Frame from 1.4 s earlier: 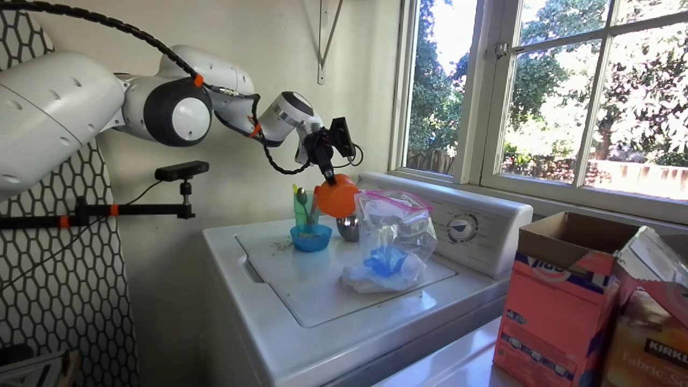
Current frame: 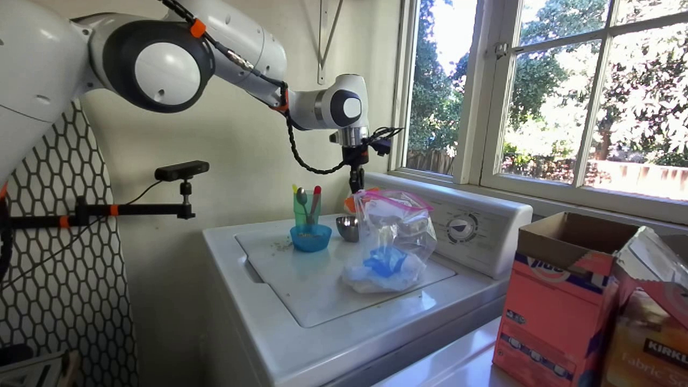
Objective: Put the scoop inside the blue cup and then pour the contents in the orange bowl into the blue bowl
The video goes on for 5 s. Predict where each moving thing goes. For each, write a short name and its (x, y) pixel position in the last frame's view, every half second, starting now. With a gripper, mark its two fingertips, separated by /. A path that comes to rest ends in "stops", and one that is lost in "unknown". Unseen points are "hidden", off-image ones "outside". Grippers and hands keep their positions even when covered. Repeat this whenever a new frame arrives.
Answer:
orange bowl: (361, 203) (351, 208) (342, 213) (345, 212) (351, 218) (354, 224) stops
gripper: (361, 205)/(361, 205) (345, 212)/(345, 212) (341, 217)/(341, 218) (344, 215)/(344, 215) (350, 221)/(349, 222) (353, 224)/(353, 225) (357, 206)/(352, 214) (361, 192)/(360, 200) (366, 177)/(370, 182) (387, 152)/(388, 158) (409, 160)/(410, 166)

